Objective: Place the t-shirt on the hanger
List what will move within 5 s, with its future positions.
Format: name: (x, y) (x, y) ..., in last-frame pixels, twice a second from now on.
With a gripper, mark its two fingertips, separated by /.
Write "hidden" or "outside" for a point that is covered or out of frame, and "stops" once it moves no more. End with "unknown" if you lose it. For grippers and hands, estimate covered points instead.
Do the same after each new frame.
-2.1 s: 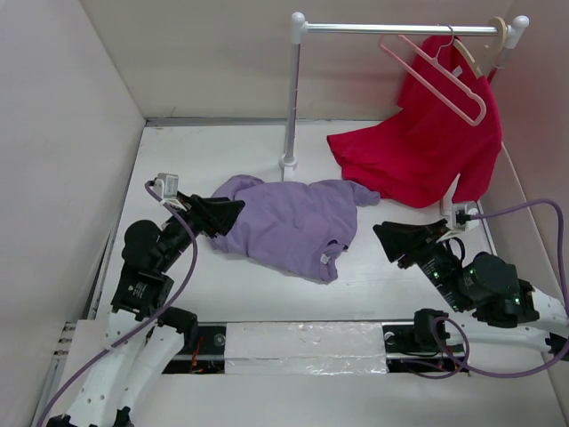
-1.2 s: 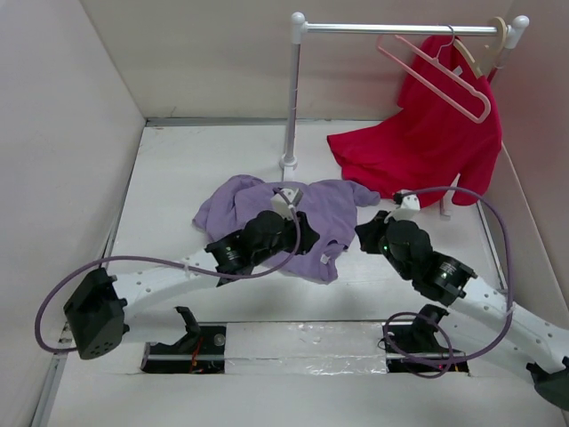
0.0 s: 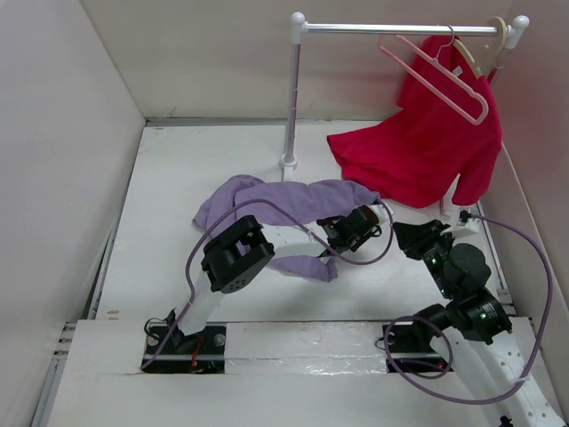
purple t-shirt: (284, 222) (283, 222) (281, 222) (278, 222) (276, 222) (272, 223) (267, 224) (267, 222) (268, 220) (267, 221) (265, 225)
robot's left gripper: (351, 230)/(356, 235) (346, 227)/(346, 227) (320, 208)/(320, 208) (314, 201)/(314, 201) (318, 200)/(318, 200) (297, 184)/(297, 184) (287, 204)/(287, 204) (286, 209)/(286, 209) (282, 215)/(282, 215) (287, 220)/(287, 220) (294, 212)/(294, 212)
robot's right gripper: (394, 221)/(398, 222) (395, 221)/(399, 222) (382, 222)/(382, 222) (335, 235)/(348, 234) (317, 234)/(330, 231) (294, 191)/(308, 187) (307, 235)/(328, 227) (307, 224)/(325, 222) (294, 163)/(294, 163) (267, 195)/(288, 185) (320, 214)/(321, 213)

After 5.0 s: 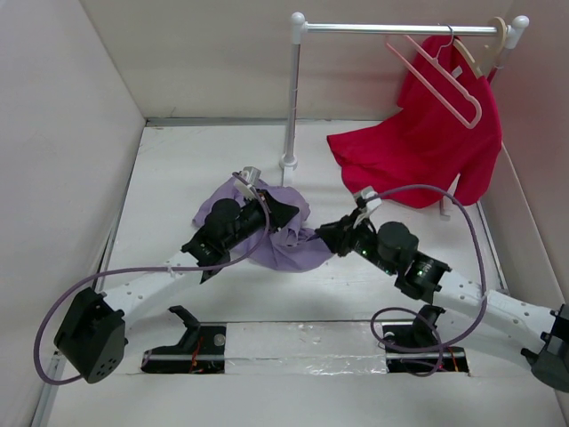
robot's left gripper: (296, 208)/(296, 208) (300, 202)/(300, 202) (299, 201)/(299, 201) (285, 192)/(285, 192) (305, 217)/(310, 218) (310, 212)/(321, 216) (322, 200)/(326, 201) (319, 196)/(319, 196) (323, 205)/(323, 205) (323, 205)/(323, 205) (332, 206)/(332, 206)
robot's right gripper: (315, 228)/(320, 225) (301, 233)/(312, 228) (296, 219)/(305, 215) (311, 207)/(311, 207) (324, 197)/(324, 197) (334, 190)/(334, 190) (333, 197)/(333, 197) (338, 195)/(338, 195) (335, 200)/(338, 199) (357, 203)/(359, 203) (429, 48)/(455, 52)

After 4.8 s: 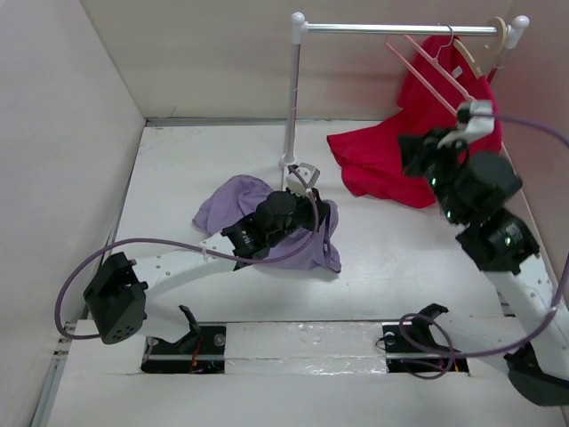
purple t-shirt: (270, 225) (271, 227) (271, 227) (271, 227) (271, 227) (271, 227) (270, 225) (270, 220) (275, 214) stops
pink plastic hanger: (437, 78) (437, 78) (434, 76) (429, 73) (428, 75) (427, 77) (420, 95) (372, 171) (365, 227) (363, 226) (360, 221)
robot's left gripper: (328, 204)/(328, 204) (335, 216)/(335, 216) (338, 222)/(338, 222) (337, 223)/(337, 223) (334, 222)/(334, 222) (334, 222)/(334, 222) (325, 210)/(325, 210) (314, 184)/(314, 184) (302, 153)/(302, 153) (311, 156)/(311, 156) (307, 154)/(307, 154)
robot's right gripper: (401, 132)/(401, 132) (448, 47)/(476, 47) (438, 65)/(465, 63) (431, 73)/(445, 72) (424, 77)/(427, 77) (434, 76)/(434, 76) (429, 101)/(430, 101) (386, 189)/(386, 189) (378, 235)/(379, 234) (374, 235)/(375, 235) (374, 224)/(374, 224)

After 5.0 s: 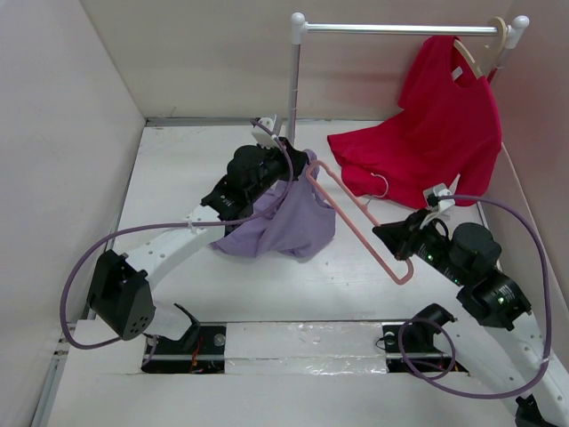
purple t-shirt: (276, 213) (276, 213) (276, 212) (276, 209) (276, 208) (272, 206) (266, 203) (262, 193) (260, 194) (260, 195) (265, 194)
pink plastic hanger: (360, 221) (362, 212) (362, 209) (362, 210) (356, 209) (331, 210) (308, 213) (286, 187) (285, 181) (281, 179) (290, 173)
robot's left gripper: (307, 154)/(307, 154) (303, 154)/(303, 154) (305, 154)/(305, 154) (306, 145)/(306, 145) (308, 147)/(308, 147) (307, 148)/(307, 148) (297, 161)/(297, 161) (293, 171)/(293, 171) (294, 176)/(294, 176) (310, 195)/(311, 196) (282, 189)/(286, 189)
robot's right gripper: (374, 224)/(374, 224) (375, 214)/(375, 214) (371, 215)/(372, 214) (375, 216)/(375, 216) (368, 217)/(369, 217) (340, 223)/(340, 223) (324, 227)/(324, 227) (290, 195)/(290, 195) (288, 187)/(289, 187) (298, 187)/(299, 187) (307, 187)/(308, 186)

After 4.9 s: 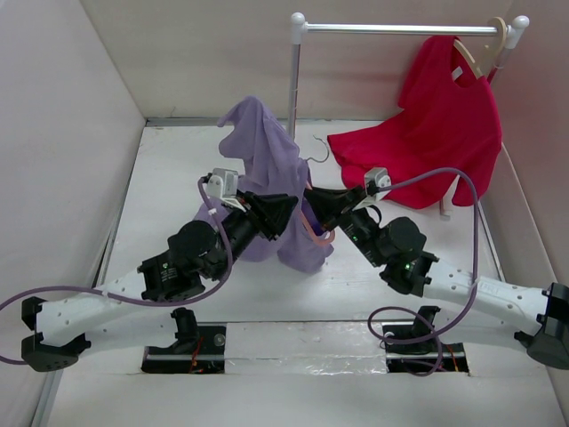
purple t-shirt: (265, 194) (266, 196) (266, 196) (266, 194) (264, 194) (261, 198) (257, 202) (254, 205) (254, 205) (255, 206) (252, 201)
pink plastic hanger: (290, 173) (292, 177) (292, 175) (292, 172) (288, 173) (283, 181) (274, 186) (268, 189) (266, 190) (267, 192) (270, 184)
robot's left gripper: (288, 195)/(293, 196) (277, 169)/(290, 167) (286, 152)/(305, 146) (292, 156)/(307, 151) (290, 157)/(292, 156) (280, 166)/(282, 166) (274, 175)/(276, 175) (269, 175)/(270, 174) (268, 178)/(270, 178) (269, 180)/(271, 180) (271, 174)/(273, 174)
robot's right gripper: (306, 186)/(307, 185) (308, 191)/(308, 191) (309, 195)/(309, 194) (308, 189)/(308, 188) (300, 191)/(301, 190) (293, 201)/(294, 200) (288, 210)/(299, 201) (318, 217)/(318, 217) (316, 232)/(328, 217) (303, 245)/(309, 227) (296, 252)/(296, 252)

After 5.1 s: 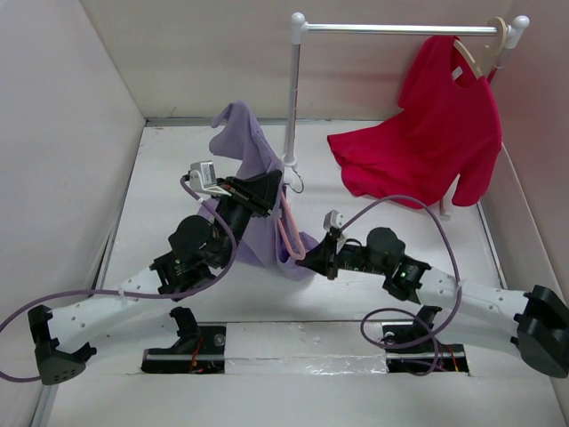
purple t-shirt: (252, 199) (254, 198) (268, 214) (264, 219) (264, 223) (265, 228) (266, 230) (268, 233) (271, 235) (274, 238) (283, 242)
pink plastic hanger: (271, 181) (274, 170) (278, 183) (278, 190) (280, 196) (282, 203) (285, 208) (291, 213) (298, 217) (303, 222) (313, 230)
robot's left gripper: (274, 170)/(275, 170) (275, 159)/(277, 159) (280, 172)/(282, 172) (284, 175)/(286, 175) (283, 194)/(285, 194) (284, 197)/(286, 197) (289, 198)/(290, 198) (292, 201)/(294, 200) (298, 198)/(304, 198) (304, 199)/(304, 199) (282, 167)/(282, 167)
robot's right gripper: (295, 260)/(295, 260) (308, 268)/(308, 268) (313, 246)/(313, 246) (285, 241)/(285, 241) (299, 248)/(312, 237) (311, 249)/(322, 239) (290, 239)/(298, 233) (300, 229)/(300, 228) (311, 230)/(311, 230) (316, 229)/(316, 229) (322, 239)/(322, 239)

